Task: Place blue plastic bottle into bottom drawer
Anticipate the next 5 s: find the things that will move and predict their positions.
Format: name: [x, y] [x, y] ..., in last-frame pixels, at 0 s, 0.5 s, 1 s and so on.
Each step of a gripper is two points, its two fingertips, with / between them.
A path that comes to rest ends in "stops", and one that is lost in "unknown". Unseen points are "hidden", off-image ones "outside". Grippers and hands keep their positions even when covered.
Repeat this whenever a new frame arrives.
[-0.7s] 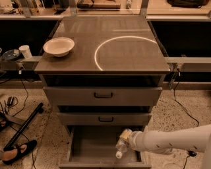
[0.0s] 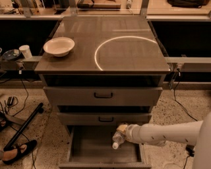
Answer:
clear plastic bottle with white cap: [120, 136] [119, 139] [119, 143] [118, 146] [117, 149] [116, 152] [116, 150] [116, 147] [116, 146] [115, 148] [116, 149]
robot gripper: [117, 129]/[126, 139] [117, 133]/[125, 142] [117, 136]/[125, 146] [116, 139]/[124, 150] [115, 143]/[124, 154] [115, 145]/[123, 157] [115, 143]/[122, 155] [115, 141]/[122, 152] [114, 140]/[121, 151] [114, 142]/[121, 153] [114, 143]/[121, 154]

